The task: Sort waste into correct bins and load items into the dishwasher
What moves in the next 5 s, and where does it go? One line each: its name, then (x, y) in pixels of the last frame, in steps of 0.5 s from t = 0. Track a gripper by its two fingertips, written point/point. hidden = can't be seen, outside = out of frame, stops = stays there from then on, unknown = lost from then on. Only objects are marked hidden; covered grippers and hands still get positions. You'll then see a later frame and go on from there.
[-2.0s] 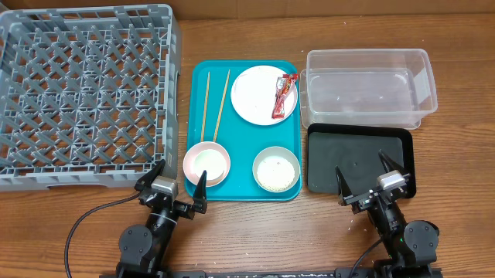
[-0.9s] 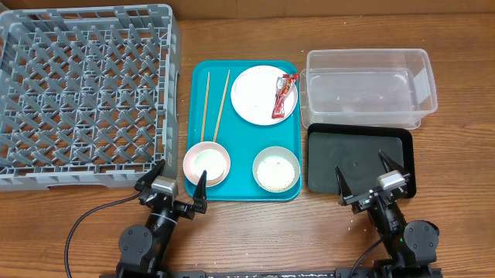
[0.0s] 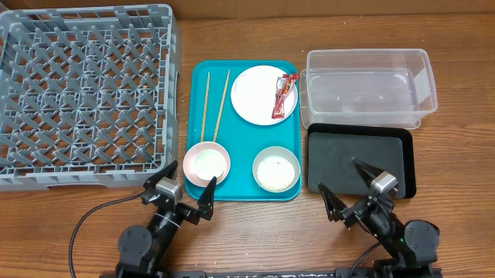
white cup: (210, 164) (210, 164) (210, 164) (210, 164) (210, 164) (218, 152) (232, 132) (239, 127) (243, 131) (236, 132) (215, 118)
left gripper: (176, 161)/(215, 178) (166, 154)/(210, 174) (203, 130)/(211, 130) (188, 124)/(205, 132) (146, 139)/(165, 166) (134, 141)/(151, 175) (140, 135)/(155, 169) (166, 129)/(181, 162) (205, 124)/(220, 154) (227, 120)/(243, 148) (212, 113)/(223, 128)
right gripper: (320, 185)/(354, 160) (333, 185)/(367, 154) (325, 118)/(321, 110) (275, 138)/(282, 125) (229, 156)/(237, 163) (222, 151)/(229, 164) (240, 130)/(246, 142) (254, 121)/(256, 125) (264, 119)/(262, 111) (270, 120)/(265, 104) (283, 108)/(277, 97)

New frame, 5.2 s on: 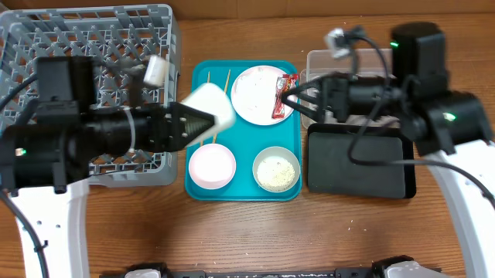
white cup: (207, 112) (146, 142) (111, 160) (117, 159) stops
grey bowl: (276, 169) (276, 169) (276, 169) (276, 169) (276, 169) (277, 169) (276, 166) (279, 154) (323, 130) (344, 137) (352, 132)
white rice: (275, 173) (275, 173) (275, 173) (275, 173) (276, 173) (277, 173) (276, 171) (281, 159) (331, 137) (355, 155) (363, 163)
left gripper: (206, 110)/(215, 120) (147, 130)/(157, 143) (109, 132)/(121, 148) (100, 106)/(119, 126) (108, 94)/(129, 117) (142, 105)/(156, 127) (169, 114)/(178, 134) stops
right gripper: (288, 103)/(282, 94) (300, 124)/(295, 115) (308, 136)/(302, 128) (308, 136)/(302, 128) (298, 143)/(295, 136) (273, 160)/(277, 156) (252, 173)/(262, 170) (257, 157)/(266, 156) (306, 117)/(316, 122) (335, 123)/(344, 129) (350, 122)/(358, 128)

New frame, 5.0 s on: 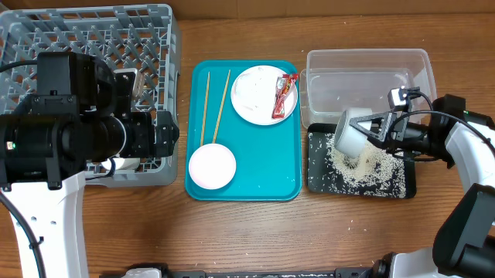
grey bowl: (352, 132) (348, 140) (344, 150) (310, 155) (277, 160) (270, 161) stops
red wrapper: (284, 95) (284, 95) (284, 95) (284, 95) (284, 95) (284, 95) (283, 96) (287, 77) (308, 65) (328, 92) (330, 91)
right gripper: (350, 122)/(358, 128) (346, 128)/(354, 134) (340, 138)/(349, 142) (297, 153)/(307, 153) (254, 168)/(266, 165) (261, 136)/(274, 132) (274, 110)/(285, 107) (282, 90)/(289, 88) (304, 70)/(313, 71) (299, 90)/(306, 86) (258, 103)/(262, 85)

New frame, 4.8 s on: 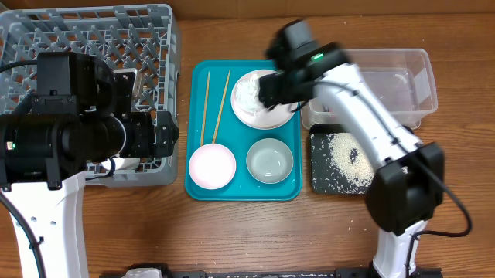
crumpled white napkin: (251, 93) (251, 93) (287, 79) (343, 69) (349, 90) (353, 103) stops
left gripper: (169, 114)/(178, 134) (169, 114)/(178, 134) (169, 114)/(178, 134) (169, 114)/(178, 134) (169, 114)/(178, 134) (169, 114)/(178, 134) (169, 114)/(178, 134) (169, 114)/(178, 134) (169, 114)/(178, 134) (169, 114)/(178, 134) (178, 101)/(188, 119)
right gripper: (263, 100)/(267, 82) (250, 107)/(256, 91) (284, 89)/(289, 81) (332, 82)/(333, 69) (327, 109)/(318, 89) (337, 138)/(322, 114) (338, 152)/(346, 130) (338, 165)/(370, 146) (336, 171)/(377, 152) stops

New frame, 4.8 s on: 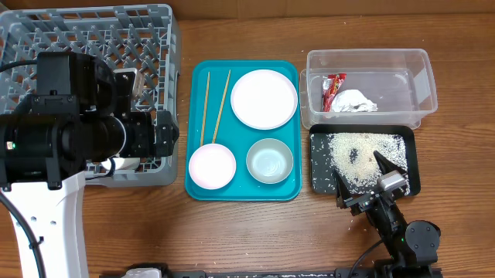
wooden chopstick: (205, 109) (205, 109) (205, 109) (205, 109) (203, 110) (198, 114) (168, 102) (136, 86) hidden hidden hidden
left gripper: (169, 114)/(178, 134) (192, 81)/(202, 97) (194, 92)/(212, 100) (192, 111)/(216, 111) (196, 110)/(209, 110) (195, 109)/(202, 109) (165, 96)/(172, 96) (133, 81)/(140, 81) (136, 80)/(156, 80) (174, 77)/(199, 77) (204, 93)/(224, 93)

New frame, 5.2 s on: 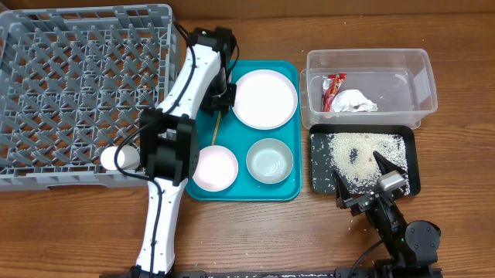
grey bowl: (270, 161) (270, 161) (270, 161) (270, 161) (270, 161) (270, 161) (270, 161) (270, 161) (270, 157) (269, 143) hidden
wooden chopstick: (221, 107) (207, 105) (168, 82) (155, 92) hidden hidden hidden hidden hidden hidden hidden
left gripper: (212, 105)/(228, 105) (204, 103)/(211, 103) (165, 82)/(172, 82) (151, 91)/(160, 91) (158, 82)/(174, 88) (212, 60)/(212, 92) (214, 106)/(216, 136) (231, 137)/(238, 150) (244, 156)/(255, 157) (230, 129)/(239, 131) (176, 86)/(184, 89)

